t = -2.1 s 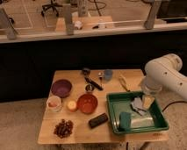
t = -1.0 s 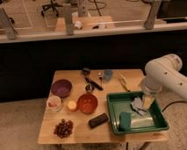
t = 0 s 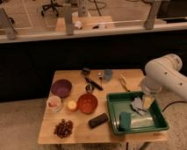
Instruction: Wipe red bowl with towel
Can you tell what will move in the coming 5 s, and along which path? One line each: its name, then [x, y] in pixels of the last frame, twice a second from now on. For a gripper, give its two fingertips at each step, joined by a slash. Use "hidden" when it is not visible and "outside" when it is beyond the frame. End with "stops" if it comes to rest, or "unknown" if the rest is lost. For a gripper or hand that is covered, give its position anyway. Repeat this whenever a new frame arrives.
grey towel: [138, 106] [138, 106] [138, 106] [138, 106] [138, 106] [138, 106] [138, 106] [138, 106] [138, 104] [133, 100] [123, 94]
robot's right gripper: [144, 109]/[138, 87] [144, 109]/[138, 87] [142, 112]/[137, 92] [142, 117]/[137, 97] [141, 120]/[136, 100] [140, 120]/[135, 101] [139, 119]/[135, 101] [136, 114]/[134, 105] [134, 110]/[134, 109] [131, 100]/[131, 99] [115, 91]/[115, 89]

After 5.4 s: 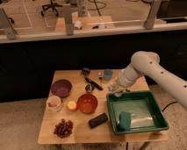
grey towel: [116, 90] [112, 90] [102, 93] [92, 98] [90, 102] [88, 104] [88, 104] [87, 103] [86, 103] [89, 106] [91, 102]
robot's right gripper: [112, 91]/[112, 90] [112, 91]/[111, 90] [102, 93]/[102, 92] [87, 98]/[87, 97] [87, 104]/[86, 103] [85, 106]/[85, 105] [85, 107]/[84, 106] [85, 103]/[84, 102] [82, 105]/[82, 104] [86, 108]/[85, 107] [87, 104]/[86, 103]

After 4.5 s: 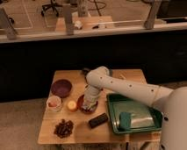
grey towel: [89, 106] [91, 102] [87, 99] [88, 101] [90, 102] [89, 103] [86, 105] [83, 106] [86, 104] [89, 101] [84, 100]
robot's right gripper: [86, 108]/[85, 107] [87, 104]/[86, 103] [85, 101]/[84, 100] [82, 108]/[81, 107] [85, 110]/[84, 109] [86, 103]/[86, 102] [83, 102]/[82, 101] [80, 109]/[79, 108] [85, 110]/[84, 109] [87, 103]/[86, 102] [81, 102]/[81, 101]

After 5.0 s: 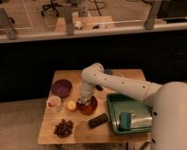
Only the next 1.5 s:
grey towel: [84, 100] [82, 106] [85, 108] [89, 104]
robot's right gripper: [81, 102]/[81, 101] [78, 107]/[78, 107] [81, 110]/[80, 109] [86, 106]/[85, 105]

